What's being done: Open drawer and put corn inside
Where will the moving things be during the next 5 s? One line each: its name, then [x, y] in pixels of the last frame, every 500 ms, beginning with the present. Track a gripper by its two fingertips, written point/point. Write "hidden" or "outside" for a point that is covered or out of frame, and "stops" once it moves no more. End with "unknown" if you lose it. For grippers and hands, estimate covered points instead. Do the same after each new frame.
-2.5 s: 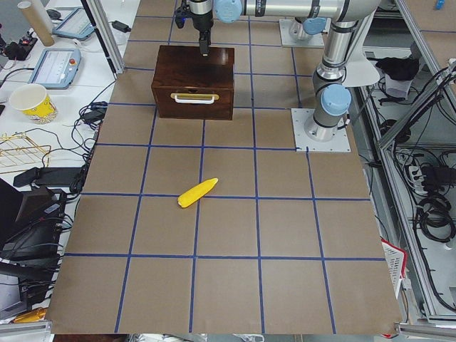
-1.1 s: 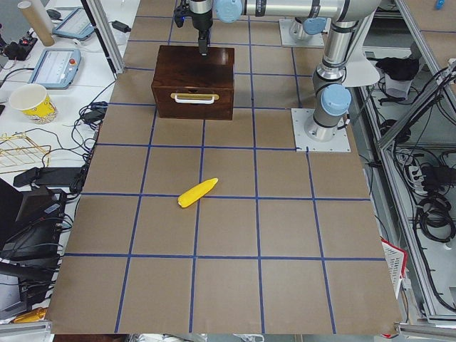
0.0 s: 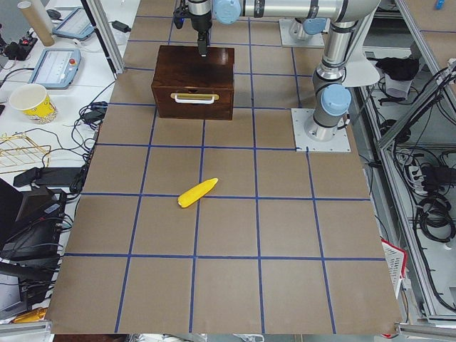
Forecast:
robot's left gripper: [205, 60]/[207, 46] [205, 61]/[207, 47] [200, 67]/[201, 52] [192, 83]/[193, 66] [186, 102]/[188, 85] [180, 112]/[185, 93] [184, 119]/[189, 100] stops

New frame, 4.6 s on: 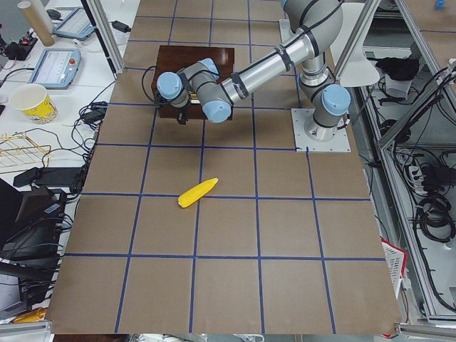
wooden drawer with white handle: [194, 85] [194, 86] [194, 87] [193, 89] [193, 91] [193, 93] [193, 95] [192, 99] [192, 102] [192, 104] [192, 106]
robot's left gripper: [186, 119]/[189, 100] [186, 121]/[189, 102] [185, 122]/[188, 103] [184, 124]/[188, 105] [184, 127]/[188, 109] [183, 129]/[187, 110] [182, 132]/[186, 113] [181, 137]/[186, 118] [178, 138]/[183, 119] [178, 142]/[183, 123] [179, 146]/[184, 127]

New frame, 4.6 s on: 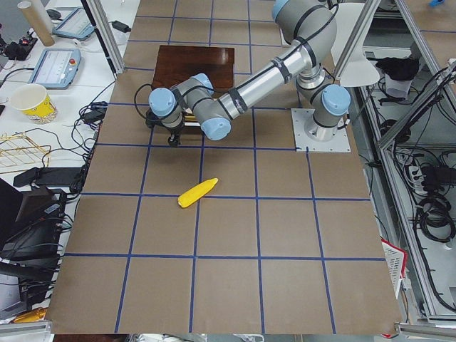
yellow corn cob: [197, 193] [197, 193] [197, 193] [197, 193] [197, 193] [197, 193] [197, 193] [197, 193] [196, 193] [192, 190] [189, 187]
robot's left gripper: [179, 143]/[184, 124] [179, 146]/[184, 127] [179, 146]/[184, 127] [176, 141]/[180, 120] [178, 154]/[179, 133] [185, 176]/[180, 155] [191, 189]/[184, 169] [197, 196]/[189, 178] [197, 201]/[189, 184] [196, 204]/[188, 186] [193, 200]/[188, 191]

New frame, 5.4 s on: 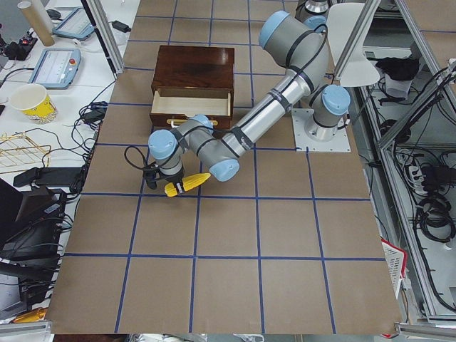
yellow corn cob: [186, 185] [175, 150] [179, 129] [184, 110] [187, 100] [187, 105] [187, 110] stops
robot's left gripper: [182, 192]/[179, 183] [167, 158]/[166, 150] [162, 112]/[163, 106] [171, 97]/[172, 92] [181, 104]/[183, 99] [182, 109]/[183, 104] [179, 110]/[183, 96] [179, 101]/[182, 86] [181, 82]/[179, 67] [190, 67]/[189, 53] [197, 60]/[199, 47]

